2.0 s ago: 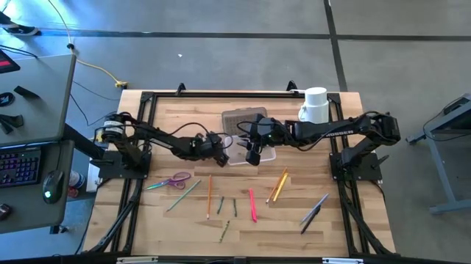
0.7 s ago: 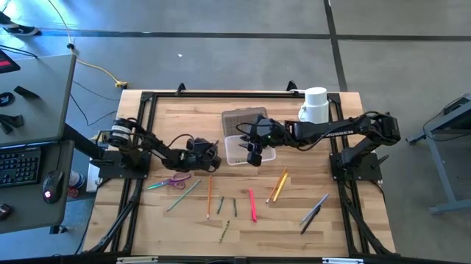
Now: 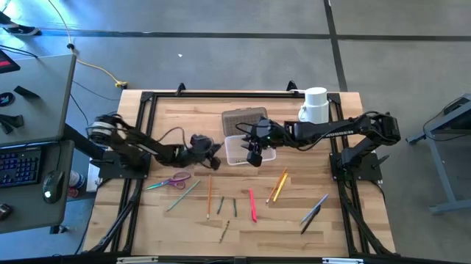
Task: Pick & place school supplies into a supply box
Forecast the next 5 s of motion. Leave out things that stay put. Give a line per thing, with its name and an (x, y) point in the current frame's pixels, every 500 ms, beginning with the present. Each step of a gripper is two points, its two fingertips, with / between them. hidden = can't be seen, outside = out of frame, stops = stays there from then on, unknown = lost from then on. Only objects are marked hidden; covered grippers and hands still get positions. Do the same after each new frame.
teal pencil: (183, 196) (183, 196) (183, 196) (183, 196) (183, 196) (183, 196) (185, 194) (188, 192) (191, 189) (195, 183) (201, 174)
robot's left gripper: (220, 146)/(221, 146) (230, 144)/(231, 146) (248, 146)/(250, 149) (232, 136)/(235, 142) (191, 149)/(193, 151) (196, 182)/(198, 186) (194, 182)/(197, 188) (198, 181)/(200, 184) (201, 175)/(202, 176) (209, 162)/(210, 163) (215, 157)/(217, 159)
robot's right gripper: (241, 146)/(243, 141) (243, 144)/(245, 139) (250, 137)/(253, 132) (253, 135)/(256, 130) (252, 135)/(255, 129) (248, 134)/(250, 128) (241, 130)/(242, 124) (240, 133)/(242, 127) stops

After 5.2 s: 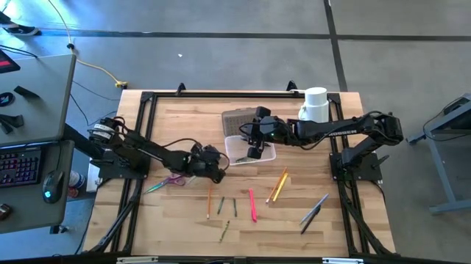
teal pencil: (203, 171) (219, 156) (244, 142) (245, 146) (247, 150) (249, 154) stops
robot's left gripper: (220, 156)/(222, 158) (239, 148)/(240, 150) (264, 139)/(264, 141) (267, 143)/(267, 145) (268, 141)/(268, 145) (256, 139)/(257, 146) (208, 139)/(211, 145) (201, 172)/(206, 177) (210, 178)/(214, 182) (209, 178)/(213, 182) (208, 171)/(209, 172)
robot's right gripper: (240, 134)/(242, 128) (268, 130)/(271, 124) (273, 130)/(276, 125) (273, 130)/(277, 125) (272, 130)/(276, 125) (272, 129)/(276, 124) (271, 131)/(274, 126) (269, 131)/(273, 125) (263, 130)/(266, 125) stops

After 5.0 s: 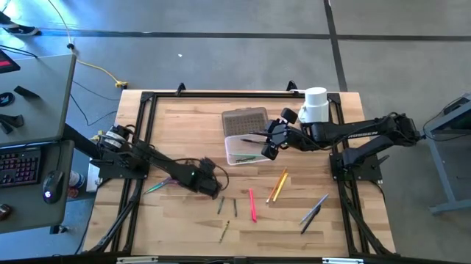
robot's left gripper: (208, 171)/(209, 172) (207, 149)/(209, 150) (207, 146)/(212, 149) (204, 146)/(209, 148) (208, 147)/(209, 148) (214, 144)/(214, 144) (211, 145)/(213, 146) (207, 149)/(213, 154) (208, 150)/(213, 153) (218, 152)/(219, 152) (216, 146)/(217, 147)

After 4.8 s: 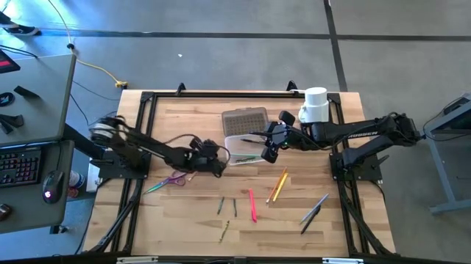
yellow-orange pencil: (277, 185) (277, 185) (277, 185) (277, 185) hidden hidden hidden (278, 178) (275, 175) (265, 171) hidden
robot's left gripper: (219, 149)/(219, 149) (211, 144)/(212, 145) (206, 140)/(208, 142) (217, 138)/(218, 140) stops
robot's right gripper: (261, 137)/(263, 131) (251, 142)/(253, 136) (263, 161)/(264, 155) (267, 197)/(265, 191) (275, 196)/(273, 190) (276, 195)/(273, 190) (267, 185)/(266, 179) (266, 179)/(266, 175) (261, 177)/(261, 176) (251, 173)/(251, 173) (238, 145)/(238, 145)

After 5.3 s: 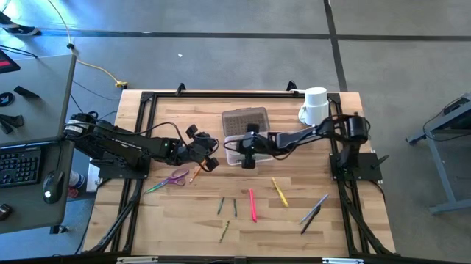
yellow pen: (280, 192) (280, 192) (280, 192) (280, 192) (280, 192) (278, 191) (276, 189) hidden hidden hidden (252, 147)
robot's left gripper: (217, 140)/(219, 142) (217, 140)/(219, 143) (218, 141)/(219, 143) (218, 143)/(220, 145) (219, 144)/(220, 146) (219, 141)/(220, 144) (219, 131)/(220, 133) (218, 127)/(219, 129) (218, 131)/(219, 133) (215, 132)/(217, 134) (208, 140)/(209, 142)
robot's right gripper: (237, 146)/(237, 146) (236, 147)/(236, 144) (232, 152)/(232, 147) (229, 167)/(229, 162) (257, 177)/(259, 173) (276, 190)/(279, 186) (277, 186)/(278, 185) (247, 157)/(247, 156) (251, 139)/(251, 139) (248, 139)/(250, 135) (239, 140)/(241, 136)

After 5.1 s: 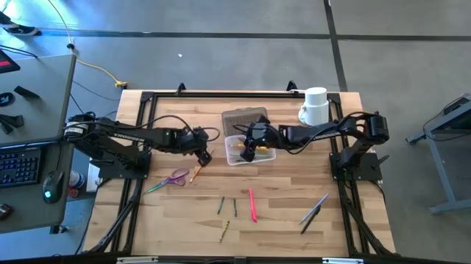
robot's left gripper: (206, 145)/(207, 147) (206, 155)/(207, 157) (213, 156)/(215, 158) (211, 149)/(216, 156) (205, 148)/(211, 153) (206, 149)/(211, 153) (208, 151)/(214, 155) (207, 155)/(213, 159) (207, 155)/(209, 156) (220, 154)/(220, 154) (220, 147)/(221, 149)
robot's right gripper: (239, 138)/(241, 134) (234, 127)/(236, 123) (232, 129)/(234, 124) (232, 131)/(233, 126) (232, 131)/(233, 126) (232, 131)/(233, 126) (232, 131)/(233, 126) (232, 131)/(233, 126) (232, 131)/(233, 126) (232, 131)/(233, 126) (236, 142)/(236, 137)

